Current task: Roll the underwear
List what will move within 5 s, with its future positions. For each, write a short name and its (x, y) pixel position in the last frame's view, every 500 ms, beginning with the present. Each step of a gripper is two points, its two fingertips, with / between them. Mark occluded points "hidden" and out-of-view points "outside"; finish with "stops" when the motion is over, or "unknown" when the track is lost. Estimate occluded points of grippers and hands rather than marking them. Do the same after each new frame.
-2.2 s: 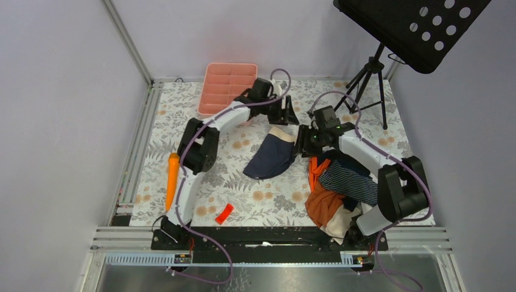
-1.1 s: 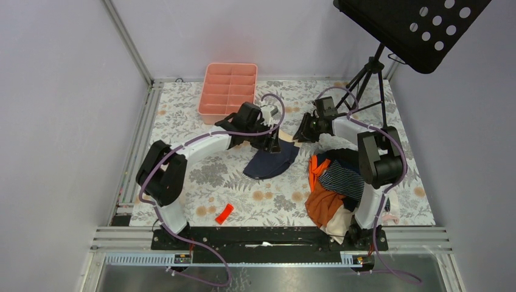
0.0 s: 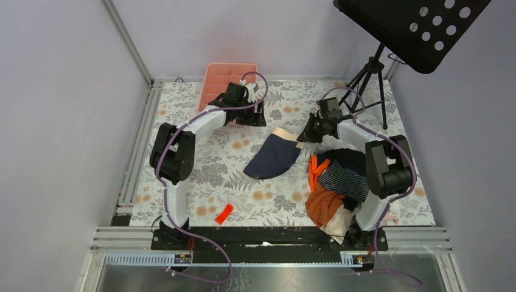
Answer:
navy underwear with beige waistband: (273, 156) (277, 157) (281, 158) (281, 158) (281, 158) (281, 158) (276, 158) (264, 155) (260, 154) (259, 154) (252, 158)
robot's left gripper: (252, 123)/(265, 124) (262, 125)/(274, 127) (273, 126)/(283, 128) (287, 136)/(295, 138) (283, 131)/(290, 132) (294, 140)/(298, 141) (283, 136)/(283, 136) (269, 134)/(273, 137) (257, 115)/(269, 123) (245, 160)/(255, 164) (234, 158)/(241, 168)
robot's right gripper: (298, 140)/(298, 140) (306, 148)/(306, 148) (312, 155)/(312, 155) (312, 155)/(312, 155) (312, 155)/(312, 155) (312, 155)/(312, 155) (307, 151)/(312, 154) (296, 143)/(304, 147) (289, 132)/(296, 133) (286, 145)/(289, 146) (289, 169)/(291, 169)

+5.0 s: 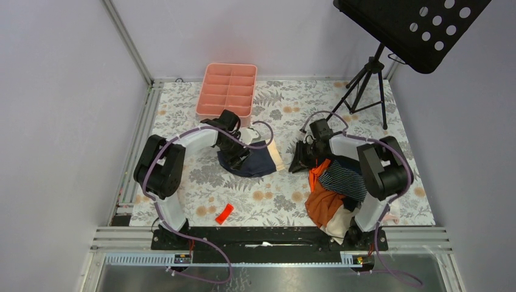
robot's left gripper: (233, 158)/(240, 169) (229, 142)/(239, 148) (229, 152)/(236, 150) (224, 152)/(231, 152) (222, 140)/(233, 143) (214, 143)/(225, 156) (216, 158)/(223, 172) (203, 151)/(213, 164) (216, 155)/(222, 170) (247, 173)/(244, 188) (250, 172)/(248, 183)
robot's right gripper: (289, 170)/(292, 171) (281, 138)/(281, 138) (269, 143)/(269, 143) (273, 148)/(273, 148) (278, 144)/(278, 144) (285, 157)/(287, 151) (278, 183)/(277, 175) (272, 181)/(270, 172) (271, 174)/(271, 174) stops

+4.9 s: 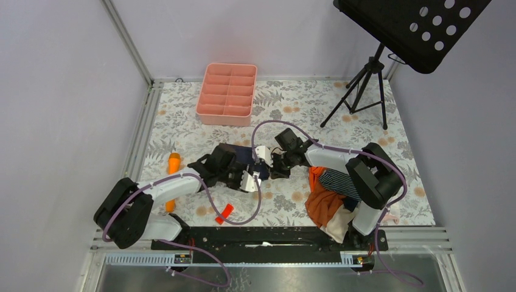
navy underwear with beige waistband: (248, 161) (248, 161) (249, 161) (252, 165) (256, 170) (259, 169) (261, 166) stops
robot's left gripper: (251, 173)/(248, 183) (247, 176)/(246, 183) (246, 178)/(246, 178) (250, 172)/(250, 173) (253, 176)/(253, 177) (265, 159)/(265, 160) (264, 157)/(264, 158) (263, 158)/(263, 158) (266, 146)/(265, 157) (274, 155)/(275, 164) (272, 164)/(272, 172)
robot's right gripper: (272, 178)/(272, 178) (272, 178)/(272, 178) (272, 180)/(272, 180) (270, 181)/(270, 181) (277, 183)/(277, 183) (284, 175)/(284, 175) (285, 164)/(285, 164) stops

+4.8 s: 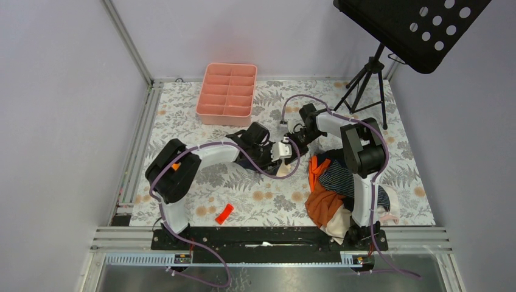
robot's left gripper: (271, 163)/(272, 171) (272, 164)/(272, 172) (271, 164)/(272, 171) (277, 162)/(278, 172) (281, 177)/(282, 187) (280, 180)/(281, 184) (276, 184)/(276, 184) (261, 194)/(261, 194) (262, 194)/(262, 194) (261, 192)/(262, 193) (261, 190)/(261, 190)
robot's right gripper: (286, 164)/(286, 164) (282, 158)/(287, 156) (284, 163)/(287, 161) (286, 174)/(286, 174) (284, 174)/(284, 174) (284, 174)/(284, 174) (291, 155)/(295, 153) (309, 173)/(313, 164) (290, 199)/(287, 189) (273, 201)/(270, 192) (268, 197)/(264, 188)

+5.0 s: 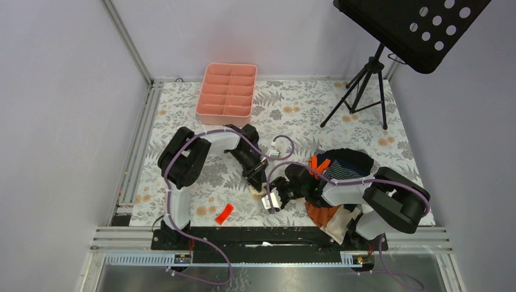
navy underwear with beige waistband: (256, 167) (256, 165) (256, 162) (257, 161) (259, 161) (264, 164) (268, 162) stops
robot's left gripper: (261, 190)/(261, 190) (259, 186)/(260, 188) (224, 141)/(229, 153) (246, 181)/(243, 194) (256, 179)/(253, 190) (256, 182)/(256, 183) (258, 182)/(258, 182) (265, 181)/(265, 181) (270, 181)/(270, 181) stops
robot's right gripper: (267, 197)/(264, 187) (263, 188)/(263, 188) (262, 187)/(262, 187) (261, 183)/(261, 183) (261, 183)/(261, 183) (261, 183)/(261, 183) (286, 146)/(291, 141) (306, 157)/(308, 153) (284, 190)/(283, 180) (275, 189)/(273, 176) (274, 187)/(272, 176)

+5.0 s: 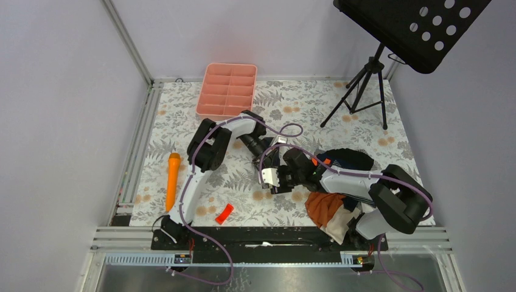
robot's left gripper: (271, 180)/(271, 180) (261, 165)/(264, 166) (224, 125)/(230, 133) (265, 169)/(262, 182) (264, 180)/(262, 190) (264, 181)/(264, 183) (265, 181)/(265, 182) (262, 187)/(262, 187) (266, 185)/(266, 185) stops
robot's right gripper: (274, 187)/(272, 176) (270, 183)/(270, 183) (270, 182)/(270, 182) (269, 181)/(269, 181) (269, 181)/(269, 181) (269, 181)/(269, 181) (277, 168)/(280, 165) (315, 136)/(322, 128) (297, 189)/(296, 180) (277, 192)/(275, 179) (270, 189)/(269, 182)

